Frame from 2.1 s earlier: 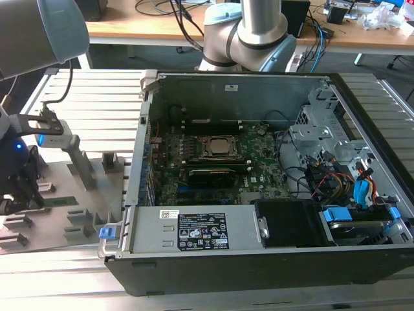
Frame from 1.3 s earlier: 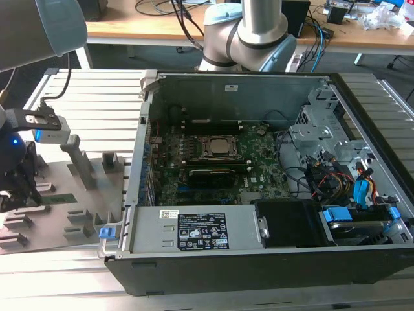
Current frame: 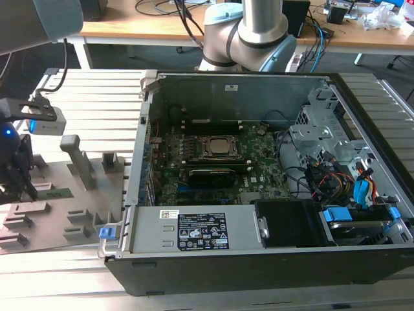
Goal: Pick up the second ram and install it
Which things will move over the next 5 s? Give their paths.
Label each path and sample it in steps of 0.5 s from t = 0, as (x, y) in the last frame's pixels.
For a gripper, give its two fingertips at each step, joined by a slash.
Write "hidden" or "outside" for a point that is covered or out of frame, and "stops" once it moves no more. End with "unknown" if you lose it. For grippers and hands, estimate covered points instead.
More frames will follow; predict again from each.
green RAM stick: (28, 196) (27, 194) (26, 193) (24, 191) (21, 189) (19, 186) (17, 183) (14, 180) (12, 177) (9, 174) (7, 172)
gripper: (37, 205)/(36, 207) (35, 203)/(35, 205) (34, 202)/(34, 204) (33, 200)/(32, 203) (31, 198)/(30, 200) (29, 196)/(28, 198) (27, 194)/(26, 196) (25, 191)/(24, 194) (22, 189)/(21, 191) (19, 185)/(18, 188) (17, 183)/(16, 185)

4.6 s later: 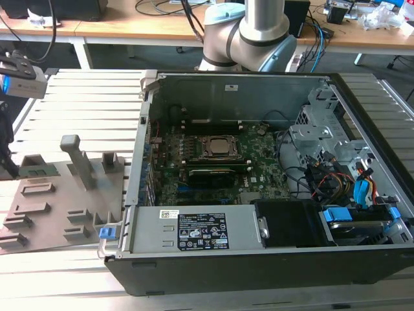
green RAM stick: (8, 173) (6, 171) (3, 168) (1, 164) (0, 162) (0, 160) (0, 157) (0, 154) (0, 152) (0, 148) (0, 145)
gripper: (19, 185)/(18, 187) (17, 183)/(16, 185) (14, 180)/(13, 182) (11, 176)/(10, 178) (9, 174)/(8, 176) (8, 173)/(7, 175) (6, 170)/(5, 173) (4, 168)/(2, 170) (1, 165)/(0, 167) outside outside

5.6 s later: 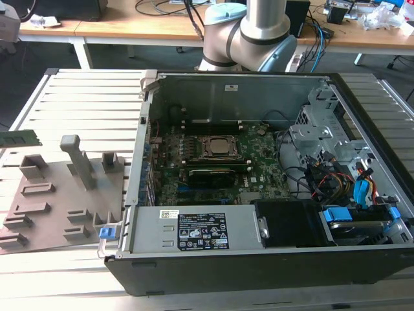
green RAM stick: (0, 141) (0, 141) (9, 141) (17, 141) (25, 141) (37, 141) (49, 141) (62, 141) (76, 141) (88, 141) (101, 141)
gripper: outside (9, 157)/(8, 159) (22, 156)/(21, 159) (29, 156)/(28, 159) (37, 156)/(36, 158) (47, 156)/(46, 158) (58, 155)/(58, 158) (70, 155)/(69, 158) (81, 155)/(81, 157) (94, 155)/(93, 157) (107, 154)/(106, 157)

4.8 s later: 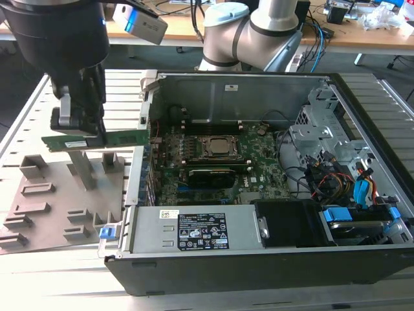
green RAM stick: (96, 141) (109, 141) (120, 141) (130, 140) (141, 139) (152, 136) (163, 133) (174, 131) (186, 126) (198, 114) (210, 102)
gripper: (100, 154)/(100, 157) (113, 154)/(112, 156) (124, 154)/(124, 156) (132, 154)/(132, 156) (144, 153)/(144, 155) (154, 153)/(154, 155) (169, 152)/(169, 154) (176, 150)/(176, 152) (182, 138)/(182, 140) (189, 125)/(189, 127) (204, 114)/(204, 115)

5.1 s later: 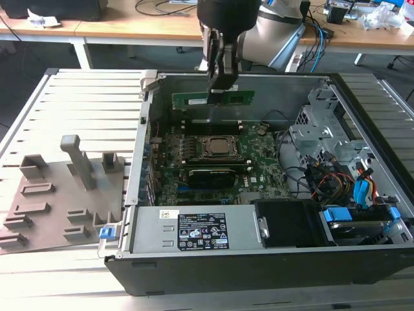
green RAM stick: (213, 100) (226, 95) (237, 96) (244, 100) (243, 104) (243, 106) (243, 106) (242, 107) (242, 107) (242, 109) (241, 112)
gripper: (211, 109)/(211, 111) (223, 103)/(223, 105) (239, 102)/(239, 103) (240, 107)/(240, 109) (240, 112)/(240, 114) (239, 114)/(240, 115) (239, 114)/(240, 115) (239, 114)/(240, 115) (239, 114)/(239, 116) (239, 115)/(239, 116) (238, 119)/(238, 121)

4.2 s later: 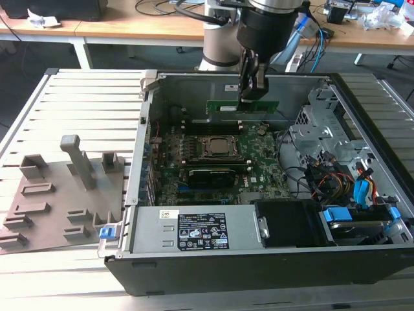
green RAM stick: (242, 108) (241, 111) (240, 114) (240, 117) (239, 120) (239, 122) (238, 125) (238, 127) (237, 130) (235, 134) (232, 139)
gripper: (239, 115)/(239, 116) (238, 116)/(238, 118) (237, 121)/(238, 122) (237, 123)/(237, 125) (236, 127)/(237, 128) (236, 129)/(236, 131) (236, 131)/(236, 133) (235, 134)/(235, 136) (235, 137)/(235, 138) (234, 140)/(235, 141) (233, 145)/(233, 146)

